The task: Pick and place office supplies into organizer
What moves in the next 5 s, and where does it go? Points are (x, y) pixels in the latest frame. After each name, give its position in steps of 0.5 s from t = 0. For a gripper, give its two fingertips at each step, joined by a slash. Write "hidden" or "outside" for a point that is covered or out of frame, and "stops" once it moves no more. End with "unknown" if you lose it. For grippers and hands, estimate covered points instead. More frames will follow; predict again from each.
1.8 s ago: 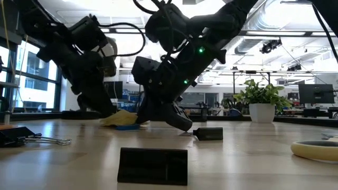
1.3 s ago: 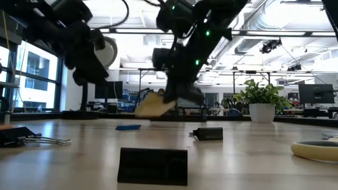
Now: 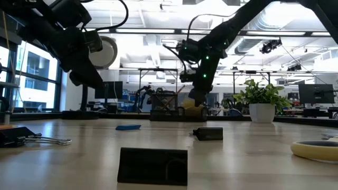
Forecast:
yellow sticky notes: (192, 108) (191, 110) (192, 118) stops
robot's left gripper: (102, 82)/(101, 75) (101, 83)/(100, 76) (101, 83)/(99, 76) (100, 84)/(99, 76) (110, 76)/(110, 67) (121, 91)/(125, 83) (135, 91)/(144, 88) (136, 115)/(148, 112) (138, 118)/(151, 120) (133, 121)/(144, 125) (126, 125)/(136, 126)
robot's right gripper: (196, 106)/(197, 106) (195, 112)/(195, 112) (196, 114)/(198, 110) (187, 92)/(189, 92) (174, 100)/(174, 101) (194, 88)/(196, 87) (211, 77)/(213, 76) (213, 80)/(213, 79) (213, 82)/(213, 80) stops

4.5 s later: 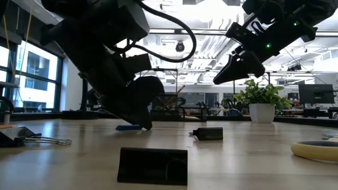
blue eraser: (129, 127) (128, 127) (127, 127) (126, 127) (140, 114) (154, 101) (165, 93) (164, 105) (164, 109) hidden hidden
robot's left gripper: (133, 121)/(144, 125) (126, 125)/(136, 126) (123, 126)/(128, 126) (125, 125)/(129, 126) (142, 115)/(144, 116) (168, 88)/(170, 90) (168, 83)/(169, 84) (167, 90)/(168, 93) (165, 87)/(168, 95) (157, 71)/(162, 75) (76, 78)/(80, 77)
robot's right gripper: (214, 83)/(214, 81) (215, 84)/(214, 82) (215, 85)/(215, 83) (215, 85)/(215, 83) (215, 84)/(214, 82) (216, 85)/(215, 84) (217, 87)/(216, 85) (217, 87)/(216, 85) (217, 87)/(216, 85) (221, 91)/(219, 90) (216, 73)/(213, 74)

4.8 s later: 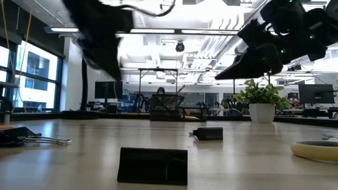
black binder clip: hidden hidden hidden hidden hidden hidden hidden hidden hidden (59, 89) (160, 71)
robot's left gripper: (118, 72)/(121, 71) (28, 80)/(29, 81) outside outside outside outside outside outside outside (70, 78)/(57, 81) (164, 63)/(165, 65)
robot's right gripper: (216, 78)/(215, 78) (220, 75)/(216, 76) (220, 74)/(216, 76) (226, 79)/(221, 80) stops

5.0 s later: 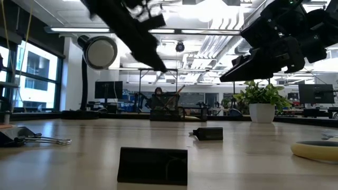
black binder clip: (160, 71) (160, 83) (161, 95) (162, 107) hidden hidden hidden hidden hidden hidden hidden
robot's left gripper: (164, 63)/(165, 65) (171, 83)/(174, 85) (173, 91)/(175, 94) (167, 93)/(169, 97) (162, 94)/(166, 100) (173, 71)/(176, 73) (158, 55)/(156, 54) (155, 58)/(149, 55) (128, 11)/outside (6, 44)/outside outside
robot's right gripper: (225, 79)/(221, 80) (223, 83)/(219, 84) (224, 88)/(220, 88) (224, 87)/(221, 88) (224, 87)/(221, 88) (228, 88)/(223, 89) (249, 92)/(242, 95) (271, 74)/(265, 81) outside/(337, 70) (294, 62)/(289, 71) (244, 57)/(240, 62)

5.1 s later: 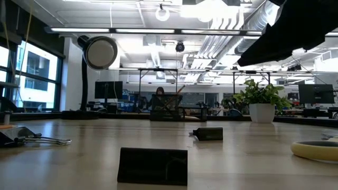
black binder clip: (208, 134) (208, 134) (208, 134) (208, 134) (208, 134) (204, 132) (201, 132) stops
robot's left gripper: outside outside (60, 47)/(57, 40) (88, 39)/(86, 33) (87, 39)/(85, 33) (87, 40)/(85, 33) stops
robot's right gripper: (244, 58)/(240, 62) (236, 69)/(230, 73) (221, 96)/(210, 97) (208, 128)/(200, 123) (209, 141)/(201, 136) (208, 130)/(203, 128) (199, 103)/(199, 103) (207, 111)/(205, 111) (200, 121)/(195, 122) (215, 149)/(209, 145) (226, 135)/(225, 130)

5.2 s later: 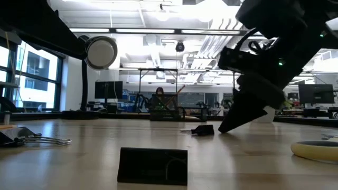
black binder clip: (201, 130) (200, 130) (194, 130) (190, 130) (189, 130) (187, 130) (183, 129) (183, 129) (183, 129) (184, 129) (186, 128)
robot's left gripper: (86, 42)/(83, 35) (85, 42)/(83, 35) (85, 42)/(83, 35) (83, 44)/(80, 36) (80, 52)/(76, 46) (80, 52)/(77, 45) (81, 51)/(77, 44) (80, 51)/(77, 44) (80, 51)/(76, 44) stops
robot's right gripper: (222, 133)/(223, 130) (219, 120)/(223, 125) (197, 137)/(208, 136) (197, 139)/(212, 137) (188, 131)/(204, 133) (194, 128)/(210, 127) (178, 133)/(196, 132) (175, 134)/(198, 133) (181, 141)/(200, 138) (177, 134)/(192, 129) (187, 131)/(198, 126)

